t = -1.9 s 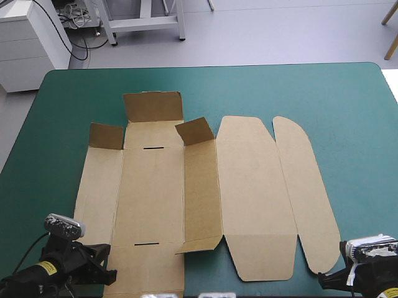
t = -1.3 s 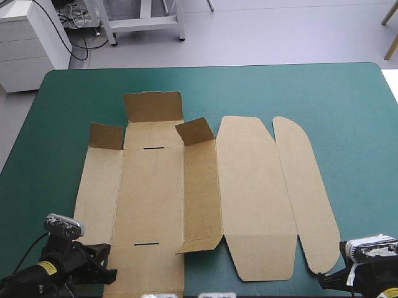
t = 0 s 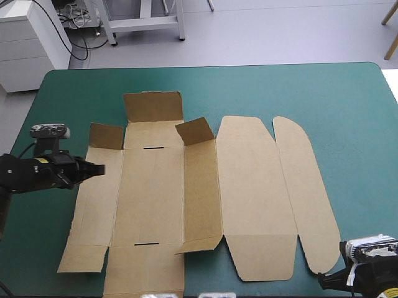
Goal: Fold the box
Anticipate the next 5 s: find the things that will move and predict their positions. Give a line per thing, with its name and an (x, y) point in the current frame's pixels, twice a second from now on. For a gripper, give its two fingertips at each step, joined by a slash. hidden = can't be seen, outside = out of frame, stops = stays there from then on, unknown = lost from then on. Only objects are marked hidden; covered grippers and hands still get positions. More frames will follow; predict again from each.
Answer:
left gripper: (99, 169)/(104, 169) (64, 169)/(69, 169) (75, 208)/(79, 201) (95, 213)/(84, 217) (101, 216)/(88, 222) (103, 221)/(96, 223) (101, 222)/(98, 220) (100, 216)/(97, 214) (94, 198)/(93, 196) (77, 175)/(79, 178) (66, 175)/(65, 182)

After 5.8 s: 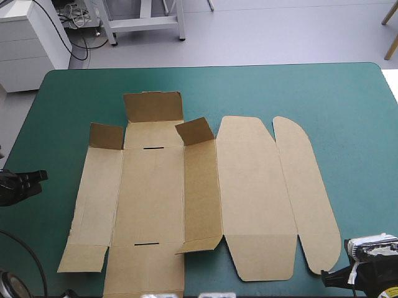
left gripper: (47, 175)/(42, 188) (58, 187)/(46, 199) (69, 200)/(51, 210) (81, 210)/(59, 223) (88, 214)/(68, 227) (91, 217)/(73, 229) (97, 224)/(81, 232) (95, 223)/(86, 228) (94, 222)/(87, 226) (96, 221)/(89, 225) (99, 220)/(91, 224)

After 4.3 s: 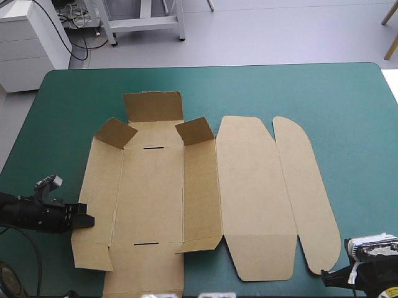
brown cardboard box: (203, 198) (202, 198) (202, 198) (202, 198) (203, 198) (203, 198) (202, 197) (205, 195) (212, 197) (220, 201) (233, 205)
left gripper: (95, 222)/(88, 225) (98, 220)/(91, 225) (101, 219)/(93, 224) (104, 219)/(95, 224) (107, 222)/(98, 226) (103, 222)/(98, 224) (106, 202)/(103, 205) (124, 179)/(120, 178) (148, 161)/(145, 157) (174, 146)/(173, 142) (189, 145)/(189, 141)

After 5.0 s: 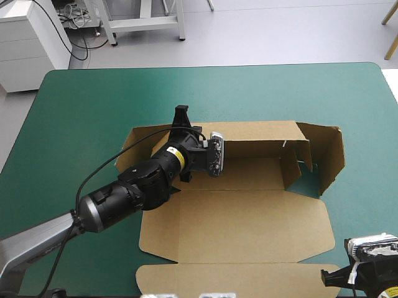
left gripper: (189, 145)/(189, 141) (195, 138)/(195, 134) stops
right gripper: (322, 274)/(346, 242) (322, 274)/(346, 242) (318, 256)/(349, 236) (314, 238)/(352, 230) (321, 191)/(353, 186) (309, 123)/(317, 109) (310, 118)/(310, 101) (307, 151)/(305, 133) (315, 176)/(312, 156) (303, 180)/(295, 167) (294, 176)/(284, 163)

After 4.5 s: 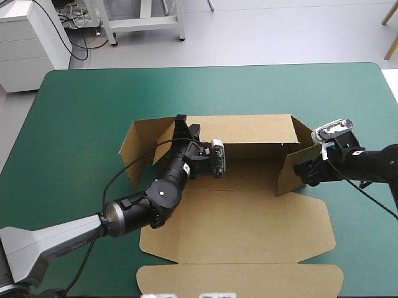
brown cardboard box: (229, 204) (228, 204) (227, 204) (227, 204) (227, 204) (227, 204) (227, 204) (227, 203) (226, 205) (224, 211) (226, 212)
left gripper: (195, 137)/(195, 133) (195, 137)/(195, 133) (195, 137)/(195, 133) (195, 137)/(195, 133) (196, 137)/(196, 133) (196, 138)/(196, 132) (195, 141)/(196, 129) (205, 152)/(208, 132) (214, 168)/(224, 136) (177, 131)/(196, 123) (111, 80)/(136, 117)
right gripper: (303, 180)/(294, 168) (294, 176)/(284, 163) (285, 172)/(274, 159) (283, 170)/(273, 156) (286, 169)/(280, 155) (287, 167)/(285, 155) (283, 164)/(287, 157) (281, 162)/(288, 157) (280, 161)/(288, 157) (281, 164)/(289, 160) (278, 159)/(285, 158)

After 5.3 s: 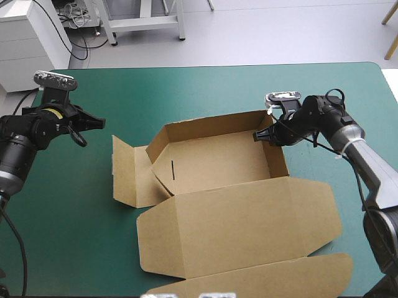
brown cardboard box: (231, 207) (230, 206) (230, 206) (230, 206) (231, 206) (251, 177) (241, 159) (246, 171) (224, 189) (211, 195) (200, 199)
left gripper: (81, 111)/(104, 124) (84, 126)/(105, 134) (90, 132)/(107, 138) (94, 135)/(109, 139) (95, 137)/(109, 140) (105, 135)/(115, 143) (127, 122)/(120, 131) (152, 122)/(145, 129) (159, 129)/(149, 137) (152, 139)/(144, 145) (145, 148)/(138, 152)
right gripper: (271, 143)/(277, 142) (262, 134)/(275, 132) (269, 118)/(280, 118) (267, 141)/(280, 137) (270, 149)/(277, 146) (306, 121)/(313, 119) (313, 106)/(321, 106) (307, 115)/(314, 115) (264, 126)/(272, 126) (248, 130)/(255, 129) (235, 132)/(243, 132)

